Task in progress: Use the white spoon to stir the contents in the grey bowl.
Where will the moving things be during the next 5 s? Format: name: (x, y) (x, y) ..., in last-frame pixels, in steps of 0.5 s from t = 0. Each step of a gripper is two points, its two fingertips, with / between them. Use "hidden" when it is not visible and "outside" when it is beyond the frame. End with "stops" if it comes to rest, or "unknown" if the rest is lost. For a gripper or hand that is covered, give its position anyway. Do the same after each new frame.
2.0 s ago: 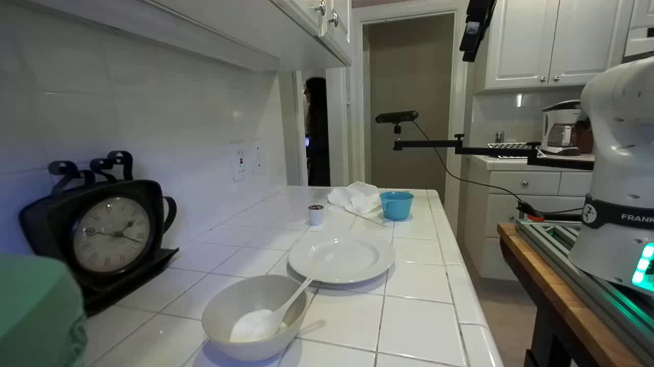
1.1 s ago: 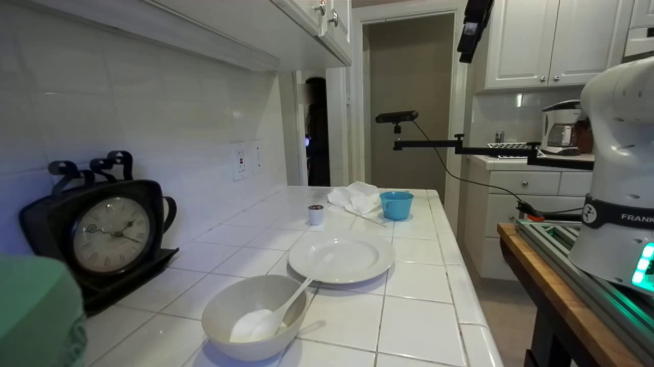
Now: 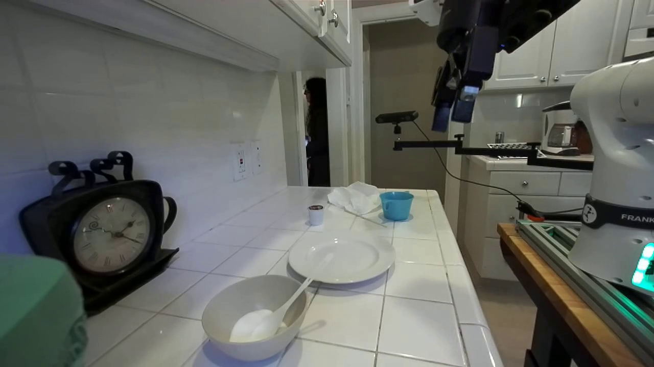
gripper: (438, 129)/(458, 119) (422, 172)/(450, 171) (411, 185)/(443, 185) (407, 193)/(436, 193) (359, 216)/(377, 213) (327, 239)/(341, 234) (321, 251)/(331, 246) (325, 264)/(332, 259) (332, 273)/(338, 266) (323, 275)/(317, 262) (316, 282)/(304, 270)

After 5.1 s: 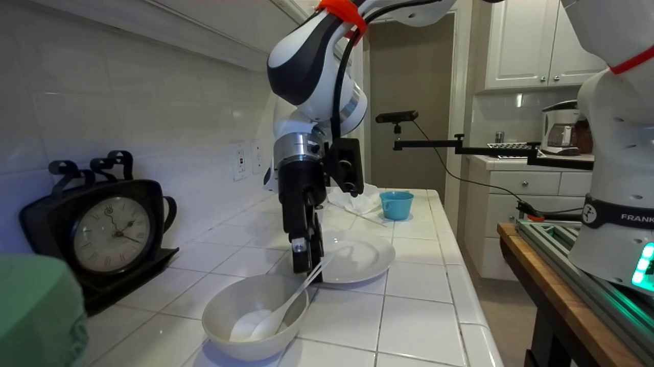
white spoon: (285, 305) (285, 305) (285, 305) (286, 305) (287, 303) (271, 288) (275, 281) (279, 284) (277, 280) (283, 285) (277, 296)
gripper: (315, 283)/(303, 272) (311, 283)/(304, 277) (316, 283)/(310, 278) (317, 275)/(314, 273) (317, 271)/(316, 271) (306, 255)/(306, 255) (308, 247)/(308, 247) (307, 252)/(307, 252) (306, 250)/(306, 250) (311, 254)/(311, 254) (309, 261)/(309, 261)

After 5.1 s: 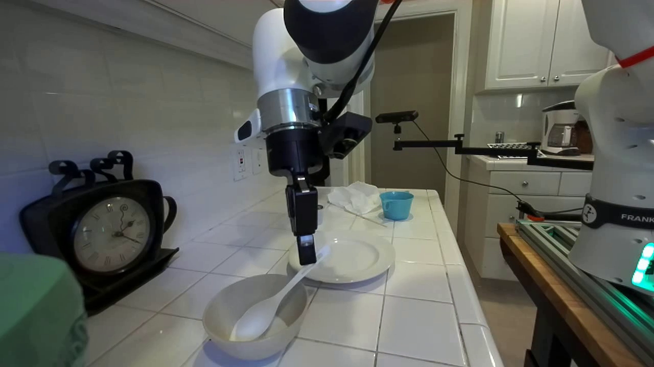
white spoon: (275, 299) (279, 296) (288, 281) (292, 279) (290, 282) (279, 286) (268, 298) (268, 304) (279, 299) (278, 297) (272, 299)
gripper: (307, 263)/(308, 263) (309, 262)/(309, 262) (318, 244)/(318, 244) (320, 243)/(320, 243) (317, 247)/(317, 247) (305, 250)/(306, 250) (296, 259)/(296, 260) (296, 266)/(296, 266) (309, 257)/(310, 258) (308, 249)/(308, 250) (298, 258)/(299, 259)

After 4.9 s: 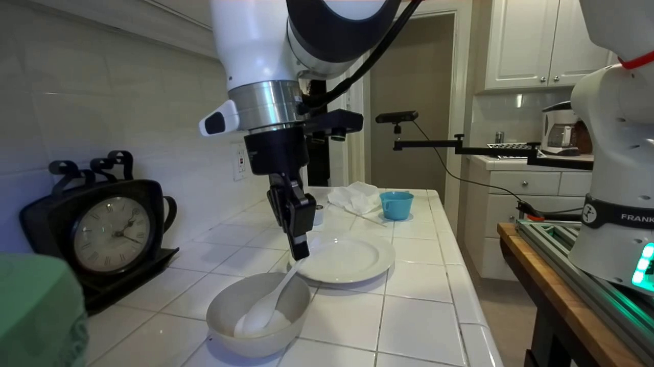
white spoon: (273, 298) (269, 309) (281, 301) (275, 300) (260, 305) (265, 309) (269, 302) (269, 301) (261, 315) (272, 306) (264, 302)
grey bowl: (259, 314) (254, 317) (253, 318) (251, 318) (241, 318) (239, 320) (244, 319) (245, 320) (238, 323) stops
gripper: (300, 256)/(300, 256) (298, 266)/(299, 267) (310, 257)/(310, 258) (302, 255)/(303, 255) (287, 265)/(288, 265) (294, 268)/(295, 269) (303, 255)/(304, 256) (295, 258)/(296, 259) (290, 273)/(291, 274) (303, 264)/(304, 265) (295, 257)/(296, 258)

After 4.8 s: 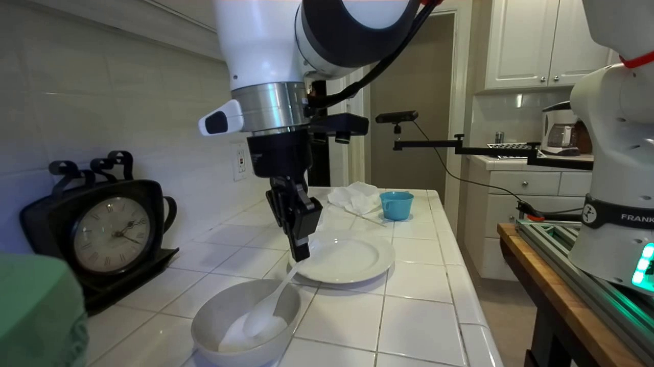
white spoon: (273, 298) (252, 309) (252, 323) (254, 319) (256, 308) (264, 293) (267, 304) (266, 307) (268, 311) (264, 315) (263, 316)
grey bowl: (246, 323) (233, 326) (224, 334) (230, 334) (240, 331) stops
gripper: (300, 257)/(301, 257) (285, 266)/(286, 267) (280, 285)/(281, 286) (292, 269)/(293, 269) (291, 264)/(292, 264) (296, 257)/(296, 257) (301, 261)/(301, 261) (302, 264)/(302, 264) (303, 272)/(303, 272) (298, 278)/(298, 278) (292, 273)/(294, 277)

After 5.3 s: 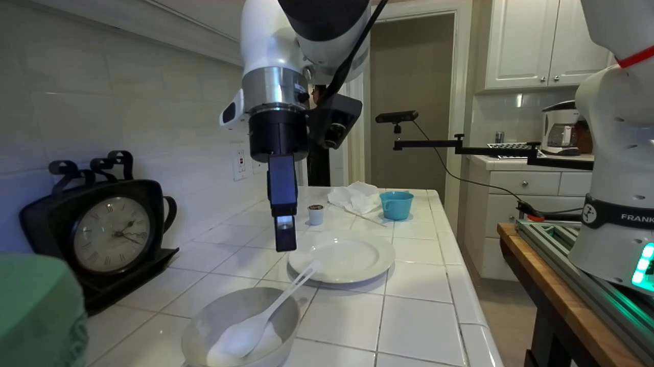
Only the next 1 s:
gripper: (285, 248)/(286, 252) (292, 244)/(286, 253) (297, 199)/(289, 202)

